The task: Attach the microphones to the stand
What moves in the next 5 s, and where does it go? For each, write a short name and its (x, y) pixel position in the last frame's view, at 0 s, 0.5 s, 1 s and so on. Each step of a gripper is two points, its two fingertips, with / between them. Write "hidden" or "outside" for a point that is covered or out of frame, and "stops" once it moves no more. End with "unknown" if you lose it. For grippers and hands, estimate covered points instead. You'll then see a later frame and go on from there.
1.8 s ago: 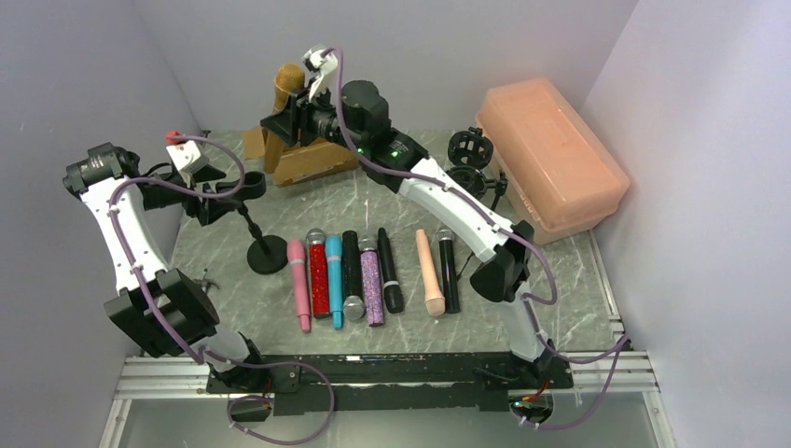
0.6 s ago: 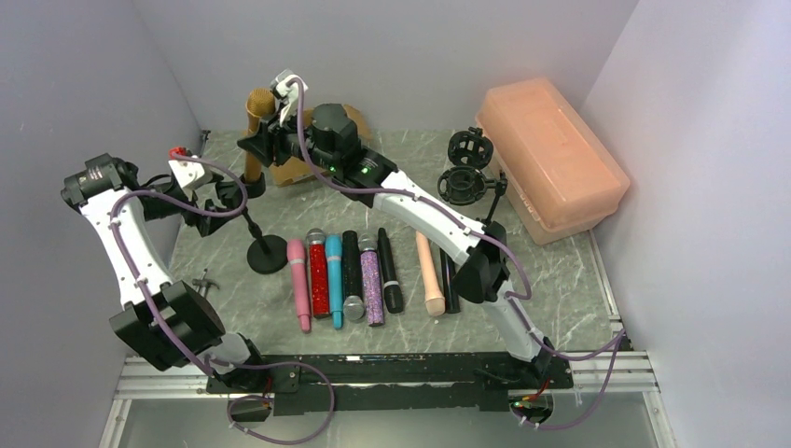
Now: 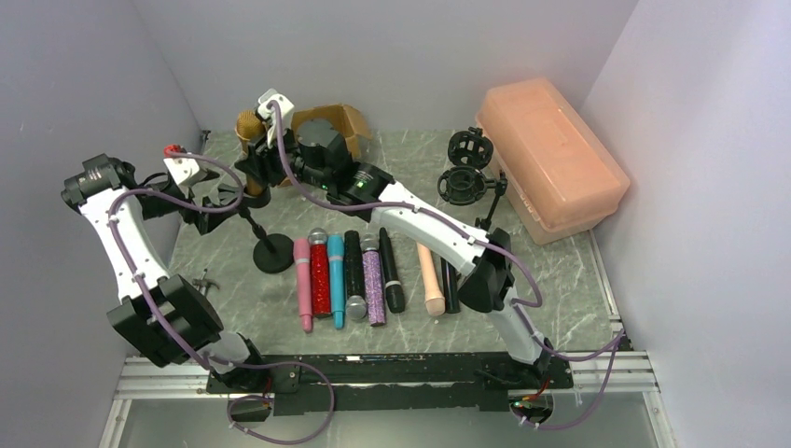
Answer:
gold microphone: (253, 152) (270, 145) (273, 144) (268, 146) (267, 150) (266, 164) (260, 165) stops
robot's left gripper: (219, 175)/(238, 208) (229, 168)/(246, 204) (239, 163)/(254, 198) (244, 164)/(258, 197) (250, 177)/(254, 188) (249, 176)/(256, 191) (244, 171)/(257, 200) (237, 170)/(252, 200) (234, 168)/(250, 199) stops
robot's right gripper: (237, 164)/(248, 153) (256, 156)/(267, 148) (256, 157)/(266, 149) (252, 162)/(262, 153) (251, 164)/(260, 155) (252, 176)/(262, 167) (247, 181)/(265, 165) (244, 158)/(267, 137) (238, 136)/(258, 117) (246, 152)/(270, 132) (244, 147)/(259, 135)

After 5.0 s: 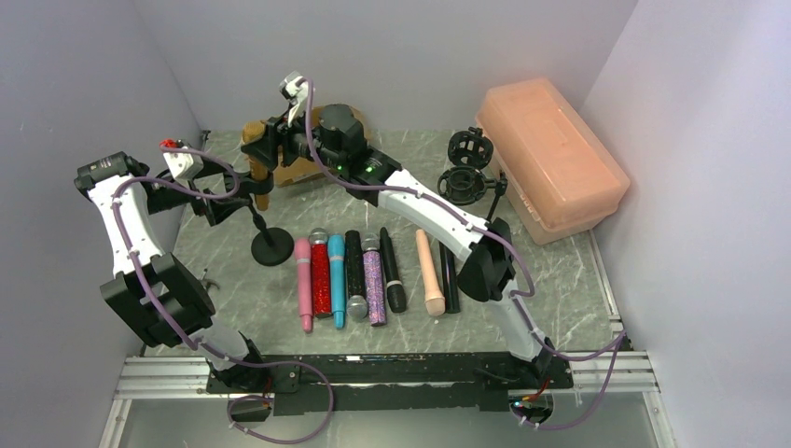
gold microphone: (260, 165) (262, 168) (261, 172) (260, 174) (260, 174) (258, 176) (254, 178) (272, 157) (329, 111) (366, 101) (382, 102)
black round-base stand with clip: (263, 224) (263, 224) (263, 225) (262, 225) (262, 225) (260, 224) (257, 222) (271, 196) (329, 157) (369, 141) (386, 133)
robot's left gripper: (232, 167)/(248, 198) (239, 179)/(241, 183) (233, 168)/(249, 200) (228, 168)/(245, 199) (226, 171)/(244, 197) (222, 177)/(240, 200) (213, 182)/(233, 194) (194, 183)/(222, 185) (192, 186)/(221, 188) (196, 191)/(224, 193) (198, 193)/(226, 194)
robot's right gripper: (244, 147)/(258, 135) (244, 149)/(259, 137) (244, 167)/(258, 154) (262, 175)/(279, 151) (268, 193)/(274, 163) (257, 195)/(262, 169) (250, 186)/(254, 174) (263, 159)/(275, 148) (322, 119)/(337, 111) (361, 100)/(376, 94) (375, 99)/(391, 94)

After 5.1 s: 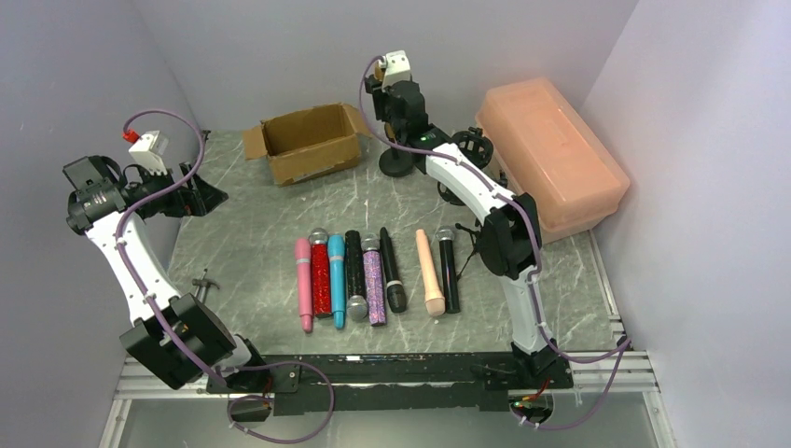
gold microphone: (387, 103) (398, 103) (405, 105) stops
black round-base stand with shock mount: (466, 165) (466, 165) (466, 165) (466, 165) (466, 165) (466, 165) (456, 167) (432, 172) (416, 176) stops
robot's left gripper: (198, 192)/(226, 194) (200, 193)/(227, 195) (204, 198)/(231, 199) (214, 203)/(240, 205) (220, 205)/(246, 208) (225, 208)/(251, 211) (225, 207)/(251, 212) (226, 206)/(253, 211) (226, 206)/(253, 212) (224, 207)/(252, 212) (218, 207)/(246, 210)
robot's right gripper: (380, 96)/(395, 92) (391, 98)/(408, 97) (394, 91)/(430, 92) (457, 86)/(490, 89) (457, 126)/(475, 127) (448, 137)/(469, 138) (448, 147)/(458, 147) (426, 151)/(432, 150) (391, 170)/(408, 159) (388, 153)/(415, 138) (308, 250)/(327, 235)

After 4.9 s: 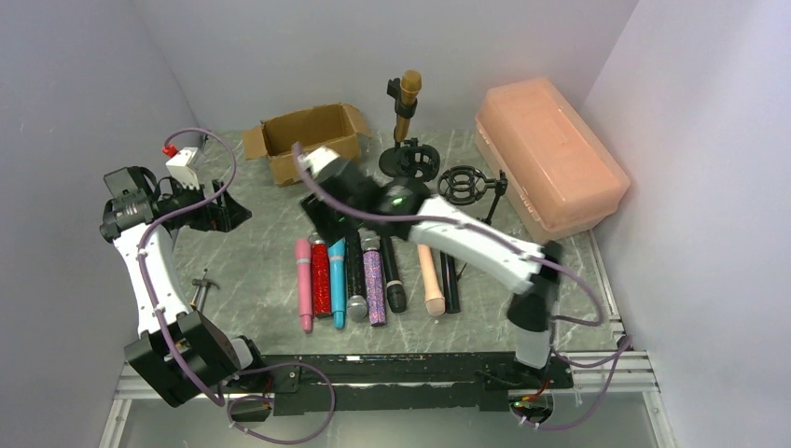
pink microphone: (304, 283) (304, 283) (304, 283) (302, 283) (300, 281) (292, 184) (284, 157) (274, 176) (274, 177) (277, 182) (275, 190)
robot's left gripper: (221, 208)/(249, 212) (194, 207)/(224, 205) (194, 209)/(225, 207) (192, 207)/(224, 207) (191, 207)/(223, 208) (206, 186)/(236, 194) (270, 188)/(292, 211) (274, 192)/(293, 209) (278, 196)/(286, 203) (281, 200)/(289, 208) (283, 210)/(290, 218)
robot's right gripper: (321, 233)/(342, 217) (293, 282)/(311, 270) (290, 279)/(308, 268) (294, 283)/(311, 273) (293, 280)/(305, 273) (283, 191)/(296, 188) (272, 159)/(287, 155) (264, 174)/(279, 170) (264, 179)/(278, 174) (253, 163)/(280, 155) (248, 172)/(266, 165)

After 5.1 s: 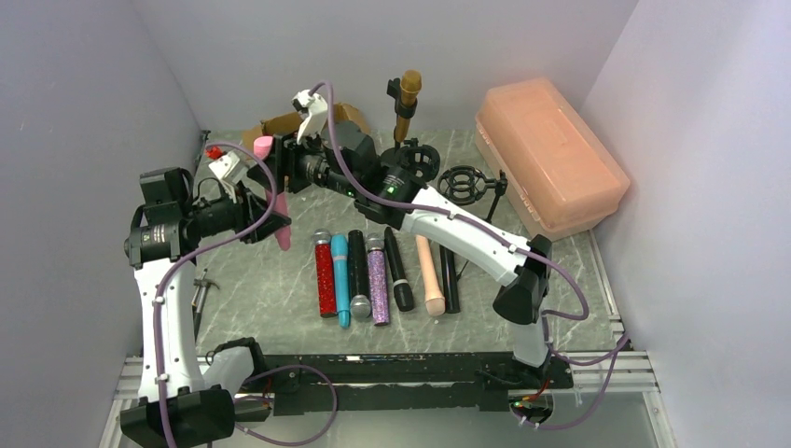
pink microphone: (274, 192) (333, 152) (410, 114) (430, 110) (422, 120) (417, 130) stops
robot's left gripper: (284, 211)/(290, 218) (273, 200)/(294, 218) (268, 203)/(291, 218) (268, 203)/(291, 219) (268, 204)/(291, 220) (267, 206)/(290, 222) (266, 206)/(290, 223) (265, 206)/(289, 223) (263, 205)/(288, 222) (263, 207)/(288, 223) (265, 229)/(289, 245)
robot's right gripper: (249, 173)/(266, 166) (301, 144)/(319, 135) (398, 90)/(420, 84) (416, 90)/(436, 86) (407, 99)/(426, 96) (400, 110)/(419, 106) (403, 115)/(421, 112) (401, 120)/(433, 115) (427, 111)/(465, 107) (380, 254)/(403, 244) (387, 274)/(404, 268)

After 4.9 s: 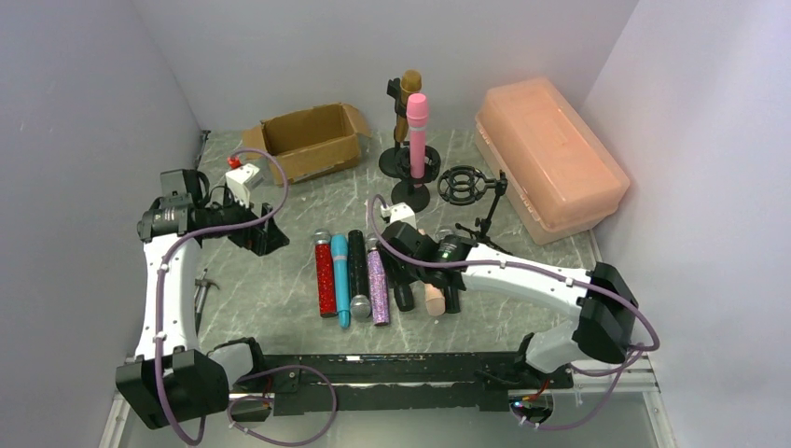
red glitter microphone: (325, 272) (325, 272) (325, 272) (322, 273) (311, 275) (305, 276) stops
blue microphone: (341, 280) (341, 280) (341, 280) (338, 280) (330, 281) (323, 282) stops
purple glitter microphone: (377, 281) (377, 281) (377, 280) (377, 271) (358, 232) (317, 200) (304, 196) (309, 204) (383, 171) (445, 141) (457, 139)
robot's left gripper: (264, 224)/(288, 240) (265, 233)/(289, 250) (264, 233)/(288, 251) (266, 234)/(290, 254) (279, 221)/(301, 243) (314, 216)/(327, 240) (311, 218)/(318, 228) (315, 227)/(321, 241) (297, 210)/(319, 234) (288, 212)/(313, 235) (288, 216)/(313, 239)
robot's right gripper: (389, 274)/(406, 267) (367, 273)/(383, 267) (368, 275)/(386, 268) (371, 272)/(384, 267) (355, 226)/(369, 223) (304, 198)/(321, 193) (294, 191)/(312, 184) (284, 192)/(299, 185) (385, 139)/(404, 132) (431, 117)/(451, 110) (439, 117)/(459, 109)

